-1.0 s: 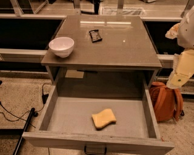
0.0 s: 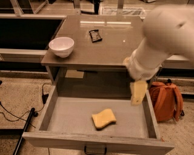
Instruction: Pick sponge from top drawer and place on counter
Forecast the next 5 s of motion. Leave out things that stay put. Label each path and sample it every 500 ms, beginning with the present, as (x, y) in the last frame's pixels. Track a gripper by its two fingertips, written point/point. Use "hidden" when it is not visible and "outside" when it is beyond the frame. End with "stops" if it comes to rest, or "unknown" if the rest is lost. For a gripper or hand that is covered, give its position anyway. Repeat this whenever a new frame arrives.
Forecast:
yellow sponge: (104, 119) (104, 119) (104, 119) (104, 119) (104, 119) (104, 118) (104, 117) (110, 97) (118, 74) (121, 60) (121, 50)
robot gripper: (124, 63)/(134, 104) (114, 75)/(130, 113) (107, 82)/(125, 118) (103, 93)/(120, 122) (99, 104)/(115, 127) (97, 111)/(110, 128) (99, 112)/(108, 124) (104, 92)/(114, 104) (112, 69)/(121, 82) (116, 55)/(121, 68) (117, 45)/(120, 56)

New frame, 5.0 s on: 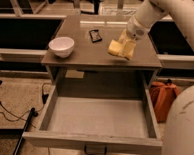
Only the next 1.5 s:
yellow sponge: (121, 50) (119, 45) (117, 49) (117, 53)
robot gripper: (117, 45)/(120, 56) (115, 41)/(117, 51) (116, 40)/(117, 56) (116, 38)/(117, 62)

